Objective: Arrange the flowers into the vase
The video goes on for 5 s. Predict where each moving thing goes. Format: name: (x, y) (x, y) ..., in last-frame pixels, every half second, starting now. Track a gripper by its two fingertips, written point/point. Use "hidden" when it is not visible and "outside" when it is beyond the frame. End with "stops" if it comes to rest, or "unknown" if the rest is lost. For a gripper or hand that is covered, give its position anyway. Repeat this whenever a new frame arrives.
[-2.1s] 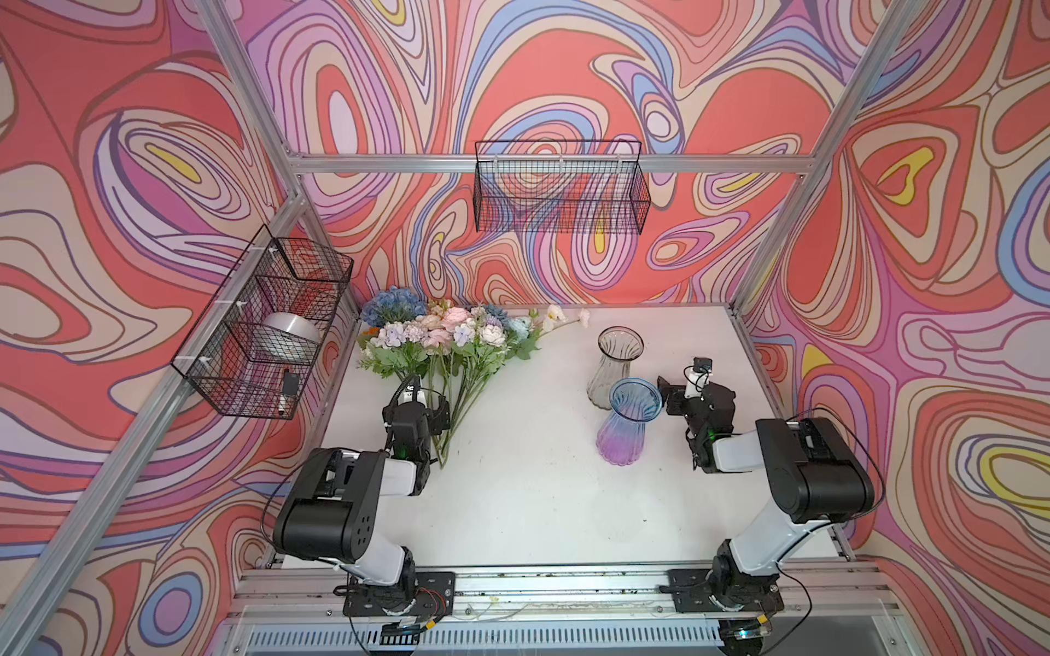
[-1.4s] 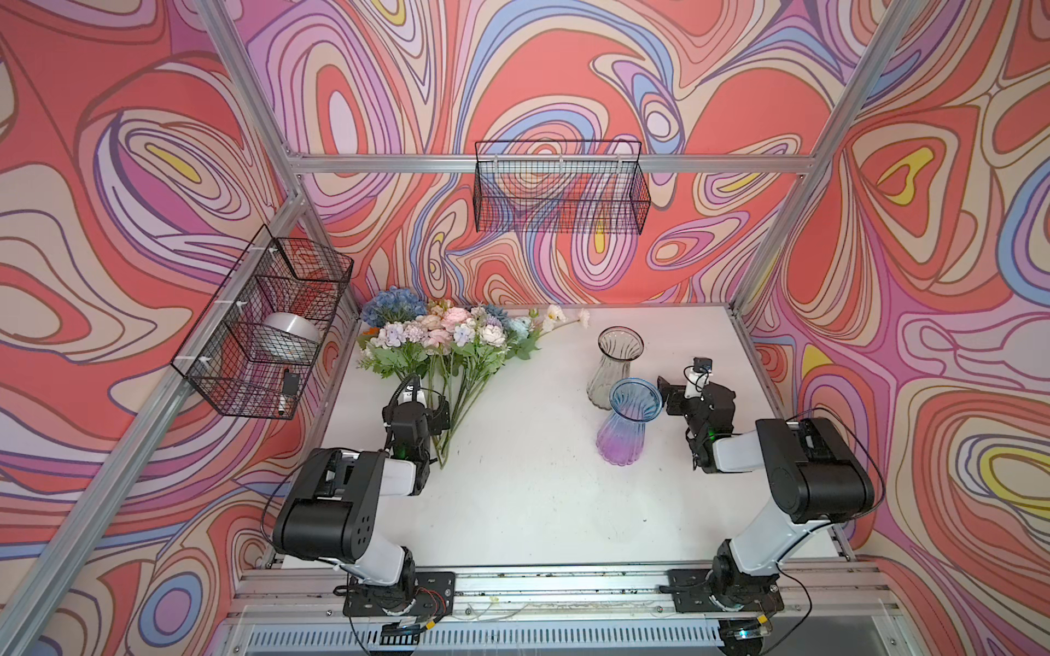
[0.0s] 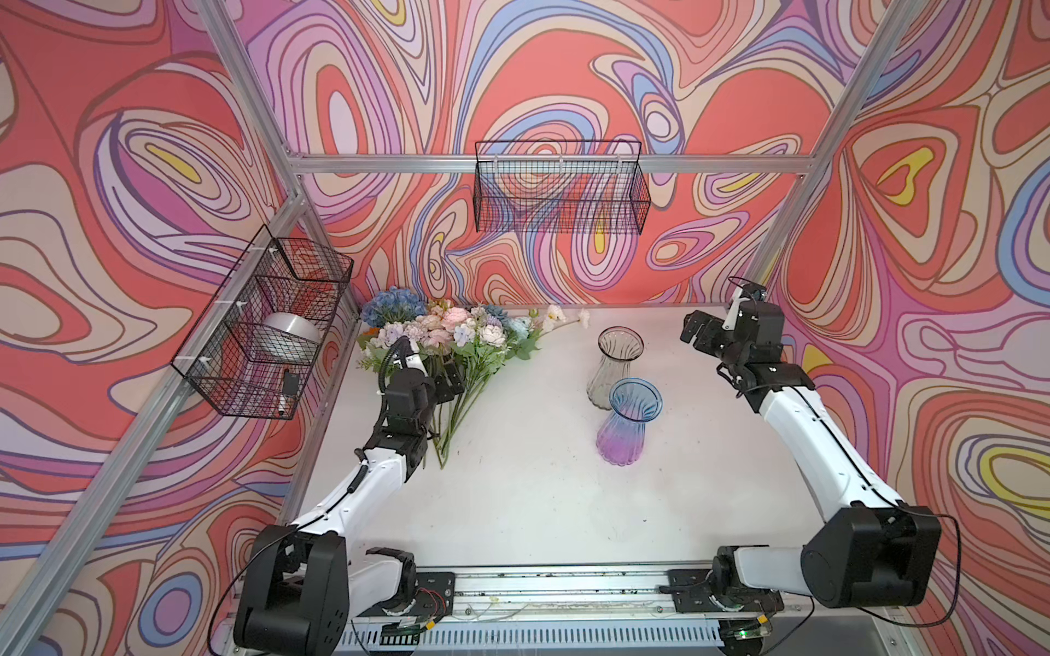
pink peony stem: (454, 343) (454, 343) (454, 343) (453, 343) (448, 344) (440, 313) (464, 285) (526, 280) (556, 285) (566, 289) (597, 268)
robot's left gripper: (415, 370)/(453, 359) (460, 395)/(482, 391) (446, 397)/(461, 393) (444, 406)/(453, 404) (453, 405)/(455, 405) (455, 370)/(458, 369) (477, 343)/(480, 343) (536, 350)/(537, 351) (553, 356)/(555, 357) (555, 357)/(562, 361) (530, 324)/(568, 336)
robot's right gripper: (688, 317)/(727, 332) (628, 324)/(666, 333) (593, 342)/(630, 346) (593, 341)/(632, 345) (600, 340)/(640, 344) (599, 332)/(637, 335) (567, 320)/(593, 312) (537, 325)/(552, 314) (535, 330)/(548, 324) (540, 333)/(541, 333) (567, 305)/(569, 305)

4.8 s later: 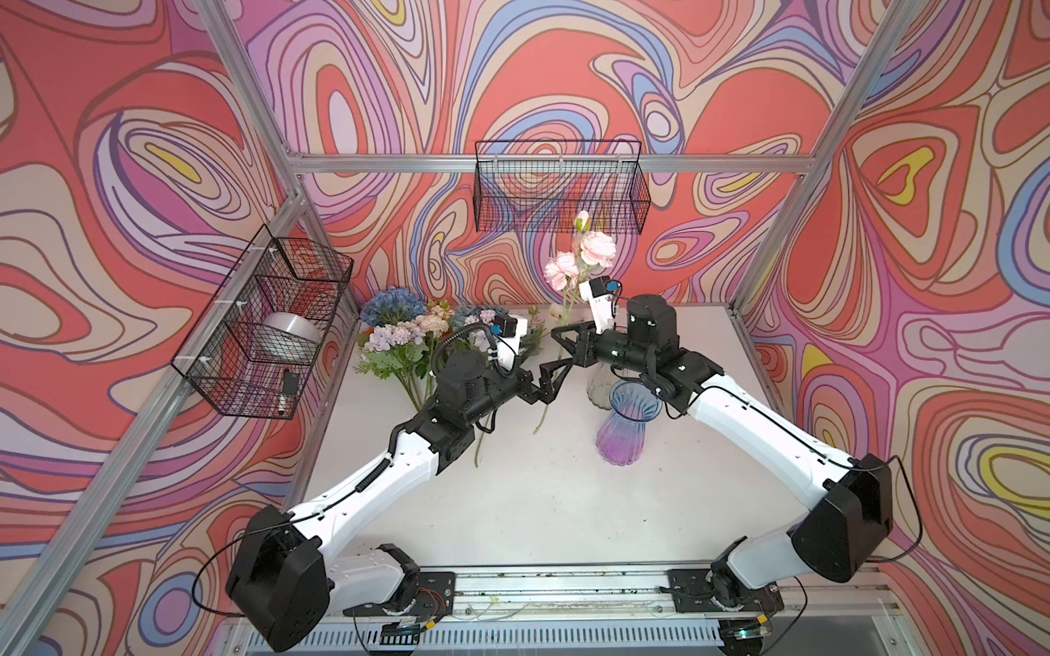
pink peony stem: (576, 292) (630, 233) (671, 236) (680, 277) (641, 319) (609, 352) stops
robot's left gripper: (538, 345)/(572, 362) (523, 338)/(562, 347) (529, 358)/(564, 364) (538, 371)/(571, 375) (511, 385)/(546, 383) (452, 385)/(487, 372) (443, 394)/(465, 384) (395, 409)/(416, 393) (401, 406)/(412, 395) (406, 402)/(414, 395) (410, 401)/(414, 398)
robot's right gripper: (551, 333)/(553, 332) (602, 282)/(604, 281) (647, 280)/(649, 280) (689, 302)/(692, 301) (623, 362)/(625, 361) (610, 376)/(624, 374) (618, 375)/(643, 371) (605, 358)/(630, 353) (598, 357)/(624, 352) (601, 356)/(628, 351) (609, 355)/(637, 350)

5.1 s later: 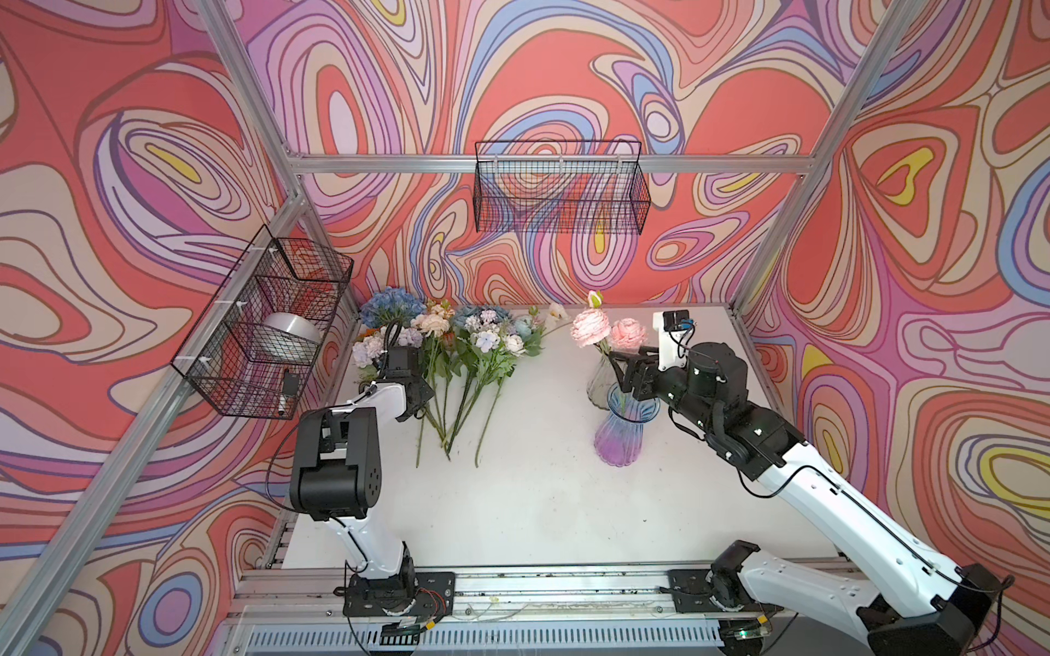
white and lilac hydrangea bunch: (394, 359) (430, 356) (461, 338) (450, 297) (499, 276) (553, 282) (563, 283) (583, 284) (619, 285) (645, 295) (648, 322)
robot's left gripper: (413, 400)/(414, 399) (448, 400)/(450, 399) (471, 383)/(474, 382) (460, 349)/(464, 349) (505, 329)/(508, 330) (552, 345)/(555, 346) (564, 348)/(566, 350) (570, 350)/(572, 352) (552, 337)/(579, 363) (544, 348)/(575, 363) (558, 357)/(586, 369)
robot's right gripper: (610, 354)/(639, 350) (612, 353)/(641, 349) (611, 353)/(640, 349) (612, 353)/(640, 347) (597, 331)/(620, 319) (564, 329)/(577, 317) (557, 329)/(568, 319) (559, 328)/(563, 325) (569, 333)/(570, 332) (637, 334)/(639, 333) (624, 356)/(625, 355)

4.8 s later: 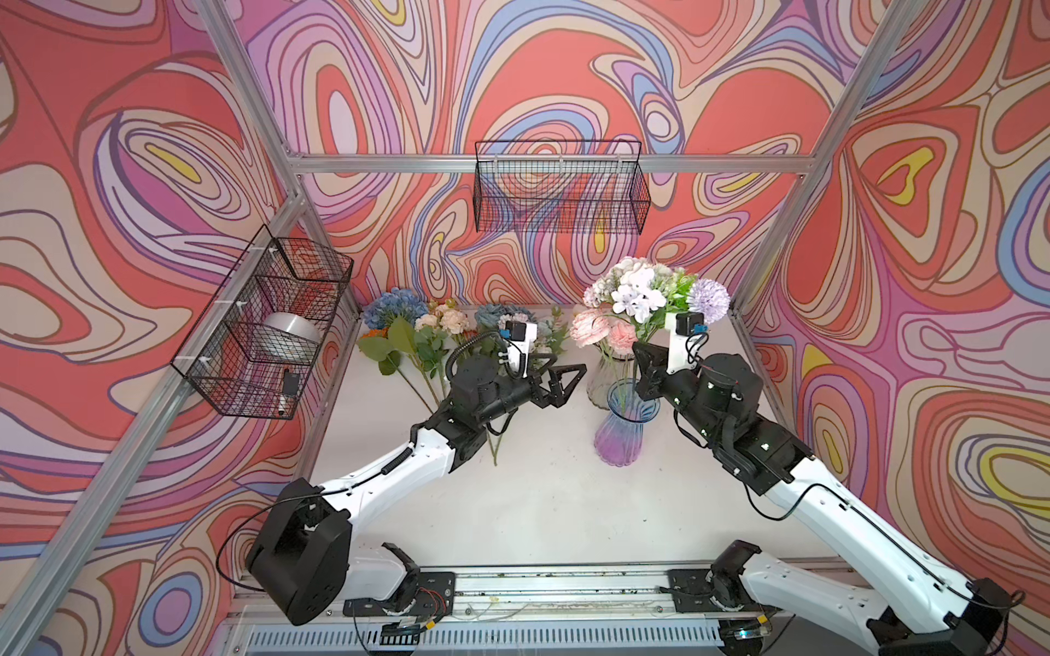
white and lilac hydrangea bunch: (653, 312) (641, 341) (660, 345) (679, 350) (675, 352) (675, 362) (677, 368) stops
robot's left gripper: (558, 357)/(585, 368) (559, 360)/(587, 371) (561, 354)/(590, 363) (561, 355)/(590, 363) (559, 357)/(587, 366) (557, 360)/(586, 369) (533, 360)/(565, 362) (471, 368)/(501, 358) (453, 383)/(477, 371) (465, 383)/(480, 374) (473, 384)/(479, 381)
robot's right gripper: (635, 344)/(637, 344) (620, 375)/(621, 374) (639, 378)/(641, 377) (653, 376)/(655, 376) (646, 375)/(648, 375) (633, 385)/(651, 384) (628, 399)/(653, 398) (623, 418)/(650, 416) (619, 402)/(638, 396) (602, 352)/(624, 346) (609, 340)/(633, 334)

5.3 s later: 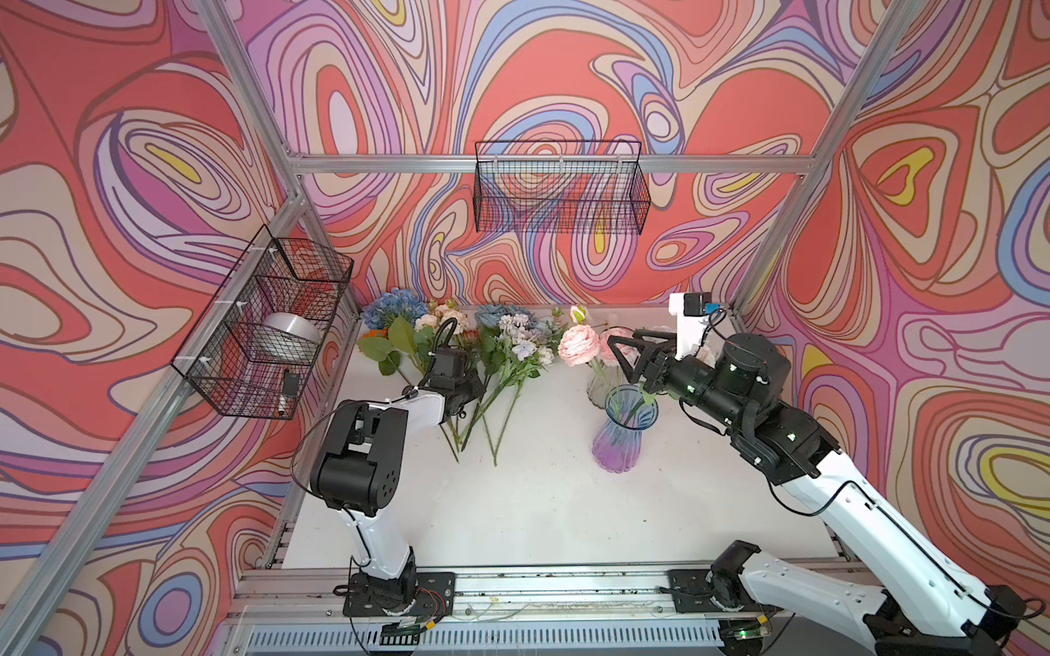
cream peony long stem: (450, 349) (440, 339) (434, 305) (477, 254) (553, 234) (609, 241) (621, 251) (642, 274) (632, 295) (600, 315) (571, 334)
robot's left gripper: (472, 385)/(477, 382) (467, 374)/(468, 374) (451, 346)/(452, 345) (484, 330)/(485, 330) (565, 347)/(566, 349) (613, 342)/(614, 344) (622, 340)/(624, 341) (634, 354)/(636, 356) (627, 369)/(628, 370) (617, 371)/(619, 373) (607, 372)/(626, 385)
robot's right gripper: (610, 339)/(634, 333) (616, 337)/(640, 331) (619, 343)/(643, 337) (630, 360)/(656, 356) (643, 369)/(669, 368) (653, 363)/(680, 362) (719, 365)/(762, 378) (722, 390)/(770, 410) (680, 409)/(722, 419) (641, 427)/(675, 424) (629, 409)/(664, 402)

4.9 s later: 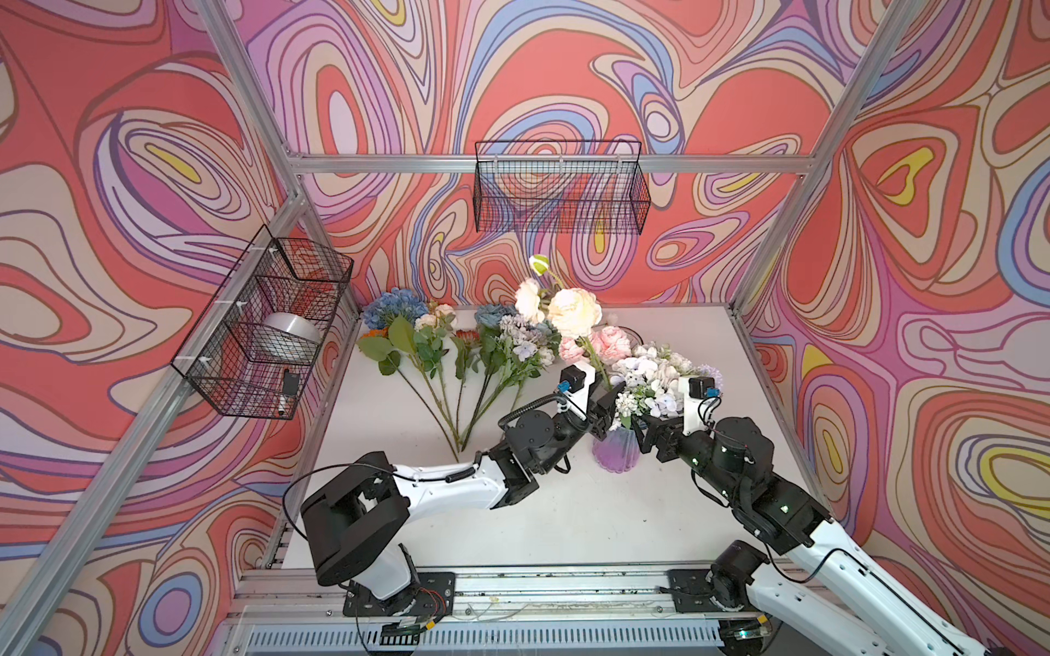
white and lilac hydrangea bunch: (658, 387) (657, 385) (655, 384) (657, 386) (658, 390) (653, 394) (647, 397) (642, 399) (633, 396) (623, 390) (623, 390)
cream peony long stem: (573, 331) (561, 352) (561, 361) (576, 361) (577, 369) (579, 371) (578, 371) (576, 371) (569, 372) (563, 366) (563, 366)
robot's left gripper: (608, 372)/(626, 384) (594, 365)/(624, 384) (604, 368)/(610, 371) (623, 374)/(625, 376) (599, 373)/(637, 405) (578, 409)/(614, 441) (556, 406)/(595, 429) (490, 400)/(531, 405) (407, 405)/(437, 384) (399, 396)/(423, 375) (408, 384)/(427, 370)
robot's right gripper: (630, 412)/(664, 404) (647, 403)/(677, 400) (652, 399)/(676, 397) (650, 400)/(674, 398) (647, 404)/(674, 400) (636, 415)/(674, 409) (629, 434)/(664, 429) (624, 453)/(653, 449) (607, 447)/(635, 442) (602, 443)/(631, 437) (633, 441)/(673, 443)

